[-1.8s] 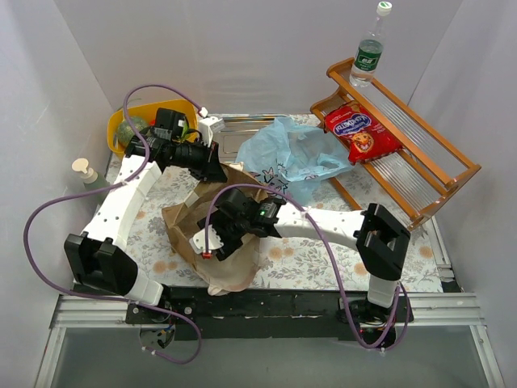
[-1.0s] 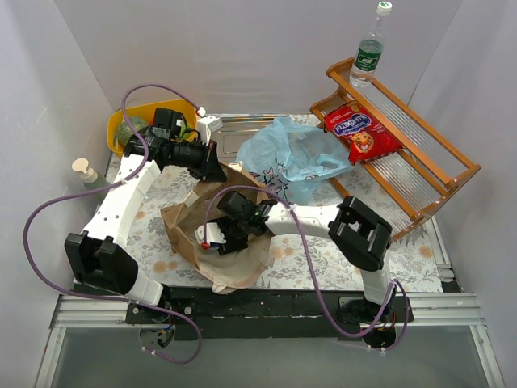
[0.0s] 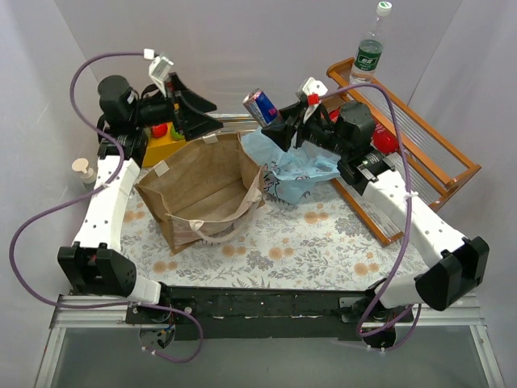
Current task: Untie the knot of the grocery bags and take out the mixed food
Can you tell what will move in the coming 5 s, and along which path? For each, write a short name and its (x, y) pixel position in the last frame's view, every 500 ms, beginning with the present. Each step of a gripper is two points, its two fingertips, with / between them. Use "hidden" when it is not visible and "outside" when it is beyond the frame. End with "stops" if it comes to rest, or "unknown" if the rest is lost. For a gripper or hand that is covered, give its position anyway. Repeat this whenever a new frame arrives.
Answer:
blue and silver drink can: (265, 112) (250, 90) (241, 92) (264, 97) (279, 113) (290, 133) (299, 155) (298, 185) (297, 215) (296, 221) (296, 221)
robot's left gripper: (217, 107)/(223, 122) (237, 86)/(244, 94) (252, 89)/(255, 97) (275, 81)/(277, 92) (349, 116)/(351, 129) (322, 139)/(326, 152) (313, 146)/(316, 162) (307, 213)/(309, 227) (311, 209)/(314, 222) (308, 207)/(313, 224) (312, 186)/(321, 212)
robot's right gripper: (261, 127)/(273, 112) (246, 105)/(257, 88) (231, 115)/(242, 99) (261, 150)/(277, 118) (306, 185)/(322, 155) (323, 130)/(345, 109) (314, 132)/(339, 116) (328, 151)/(354, 131) (331, 166)/(355, 144) (328, 174)/(350, 152) (327, 176)/(349, 153)

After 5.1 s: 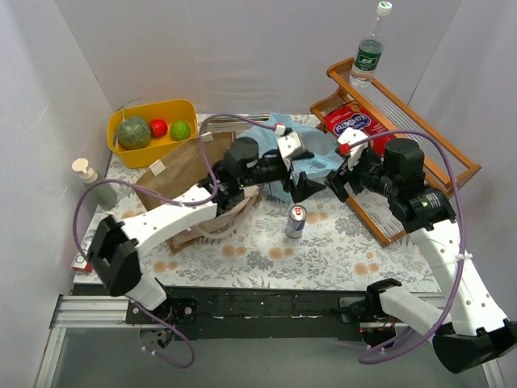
blue and silver drink can: (296, 221) (296, 221) (298, 217) (301, 208) (329, 140) (384, 102) (417, 99) (414, 105) stops
robot's left gripper: (314, 157)/(327, 187) (213, 123)/(241, 138) (191, 122)/(221, 135) (191, 124)/(221, 135) (198, 127)/(226, 139) (206, 130)/(232, 142) (207, 132)/(233, 144) (207, 133)/(233, 145) (208, 136)/(233, 147) stops
robot's right gripper: (324, 181)/(342, 158) (295, 204)/(307, 186) (288, 221)/(299, 201) (291, 220)/(298, 208) (317, 136)/(326, 118) (397, 79)/(419, 66) (411, 85)/(433, 76) (406, 93)/(426, 86) (405, 89)/(424, 83) (401, 87)/(433, 80) (430, 52)/(477, 41)

